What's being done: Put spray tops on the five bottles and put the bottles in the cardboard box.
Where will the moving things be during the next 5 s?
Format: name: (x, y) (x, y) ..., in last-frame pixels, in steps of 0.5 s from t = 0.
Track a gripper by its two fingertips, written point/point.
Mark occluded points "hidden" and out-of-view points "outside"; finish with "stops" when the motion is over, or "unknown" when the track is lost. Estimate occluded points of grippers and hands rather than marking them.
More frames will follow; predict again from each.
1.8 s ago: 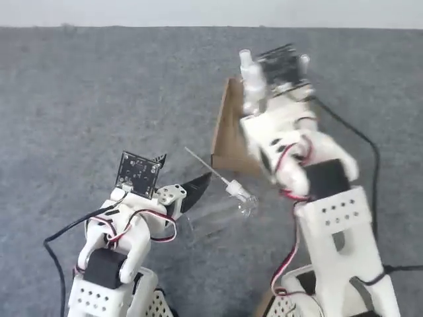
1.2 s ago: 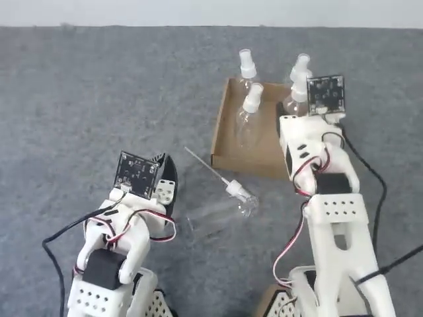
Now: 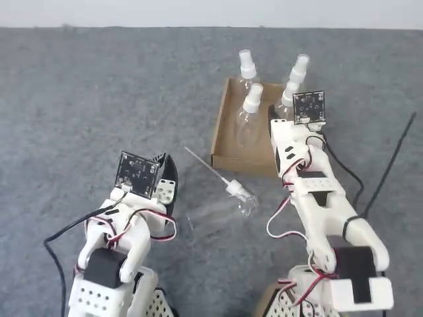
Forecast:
clear bottle with white spray top: (284, 114) (284, 115) (287, 115) (291, 115) (291, 115) (293, 115) stops
left gripper: (165, 153)/(169, 155) (165, 153)/(169, 155) (165, 153)/(169, 155) (165, 153)/(169, 155) (165, 153)/(169, 155) (165, 154)/(169, 155) (165, 154)/(169, 155) (153, 149)/(157, 150) (134, 142)/(139, 142) (120, 135)/(125, 135) (127, 135)/(132, 135)
right gripper: (271, 105)/(298, 104) (271, 107)/(297, 106) (273, 107)/(304, 106) (277, 106)/(313, 108) (277, 105)/(314, 106) (279, 101)/(317, 101) (280, 96)/(320, 96) (264, 122)/(302, 119) (237, 169)/(269, 160) (215, 208)/(242, 194) (216, 217)/(238, 199)

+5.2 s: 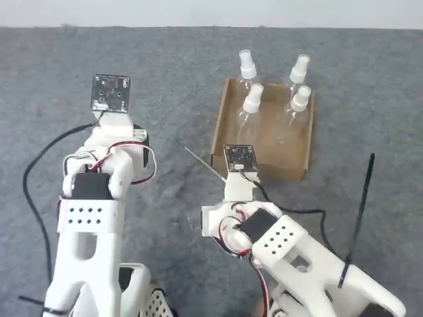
clear plastic bottle: (221, 216) (233, 205) (238, 196) (239, 193) (241, 192) (243, 192) (243, 191) (244, 190) (251, 200) (260, 213) (270, 225)
right gripper: (217, 221)/(237, 201) (234, 216)/(253, 193) (243, 210)/(259, 185) (246, 209)/(261, 183) (251, 211)/(266, 184) (255, 213)/(271, 185) (249, 209)/(265, 183) (243, 205)/(258, 181) (253, 203)/(270, 182) (267, 200)/(286, 183) (281, 198)/(303, 185)

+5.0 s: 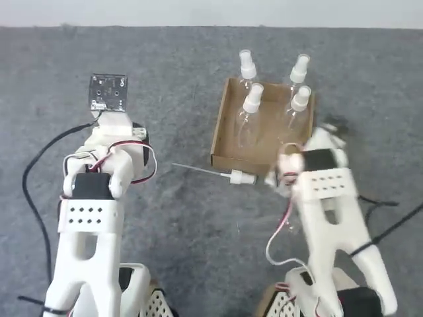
clear plastic bottle: (270, 225) (271, 228) (272, 231) (273, 234) (273, 234) (273, 234) (273, 234) (287, 224) (313, 206) (324, 201) (332, 199)
left gripper: (129, 133)/(133, 133) (129, 133)/(133, 133) (129, 133)/(133, 133) (129, 133)/(133, 133) (132, 145)/(137, 146) (159, 189)/(163, 192) (205, 232)/(210, 241) (244, 230)/(250, 243) (277, 211)/(283, 221) (275, 200)/(279, 205) (235, 191)/(240, 196)
right gripper: (281, 198)/(303, 185) (288, 203)/(310, 188) (295, 207)/(317, 190) (301, 211)/(324, 193) (327, 209)/(352, 195) (326, 207)/(353, 193) (380, 204)/(407, 193) (398, 205)/(422, 194) (398, 205)/(422, 194) (388, 201)/(412, 195) (362, 193)/(389, 196)

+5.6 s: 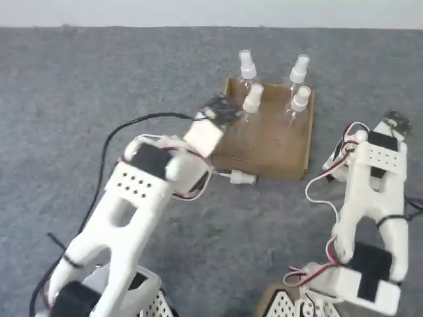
white spray top with tube: (225, 174) (225, 174) (225, 174) (229, 188) (233, 201) (233, 201) hidden hidden hidden hidden hidden
left gripper: (187, 181)/(192, 184) (160, 173)/(165, 176) (165, 165)/(171, 167) (176, 185)/(182, 188) (188, 205)/(193, 209) (217, 197)/(225, 206) (241, 188)/(251, 200) (245, 190)/(251, 197) (223, 183)/(229, 189) (180, 191)/(188, 195) (180, 191)/(188, 195)
right gripper: (332, 182)/(360, 198) (330, 183)/(358, 206) (348, 191)/(370, 207) (361, 200)/(383, 211) (375, 210)/(395, 215) (375, 211)/(396, 215) (375, 211)/(396, 215) (375, 211)/(396, 215) (375, 210)/(395, 215) (369, 209)/(390, 213) (363, 209)/(384, 213)

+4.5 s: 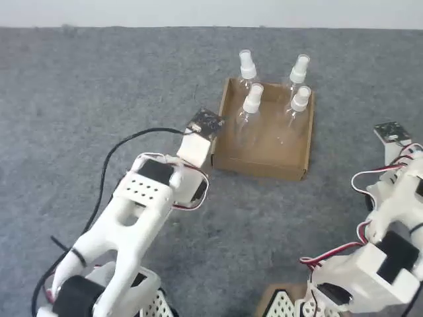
clear plastic bottle: hidden hidden hidden hidden hidden hidden (200, 184) (201, 185) (205, 183) (209, 180) (210, 150)
white spray top with tube: hidden hidden hidden hidden hidden (108, 96) (141, 94) (172, 116) (186, 134) (200, 153) (205, 119)
left gripper: (180, 191)/(188, 195) (180, 191)/(188, 195) (179, 190)/(187, 193) (145, 148)/(158, 148) (112, 106)/(128, 102) (83, 70)/(104, 61) (120, 65)/(139, 59) (159, 90)/(176, 85) (161, 107)/(182, 106) (163, 124)/(188, 127) (166, 140)/(199, 148)
right gripper: (369, 209)/(390, 213) (363, 209)/(384, 213) (357, 214)/(379, 216) (298, 207)/(319, 202) (238, 200)/(260, 187) (184, 194)/(206, 175) (178, 186)/(202, 160) (180, 187)/(203, 162) (184, 181)/(210, 160) (188, 175)/(217, 158) (190, 141)/(223, 128)

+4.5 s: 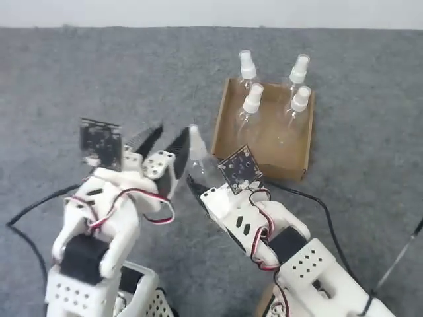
clear plastic bottle: (209, 180) (210, 150) (204, 125) (218, 132) (236, 137) (266, 134) (271, 133) (271, 132) (270, 134) (268, 138) (270, 139)
white spray top with tube: (200, 153) (205, 119) (199, 92) (214, 100) (233, 106) (269, 107) (275, 108) (274, 109) (273, 112) (271, 116) (272, 118)
left gripper: (163, 124)/(188, 127) (166, 140)/(199, 148) (169, 151)/(207, 164) (170, 149)/(209, 163) (171, 148)/(207, 160) (173, 150)/(193, 157) (173, 150)/(187, 155) (174, 150)/(184, 153) stops
right gripper: (188, 175)/(217, 158) (190, 141)/(223, 128) (183, 117)/(219, 104) (194, 119)/(232, 107) (210, 120)/(248, 110) (248, 117)/(281, 112) (256, 116)/(288, 113) (256, 116)/(287, 112) (255, 118)/(285, 115) (254, 124)/(282, 120) (256, 127)/(288, 122)

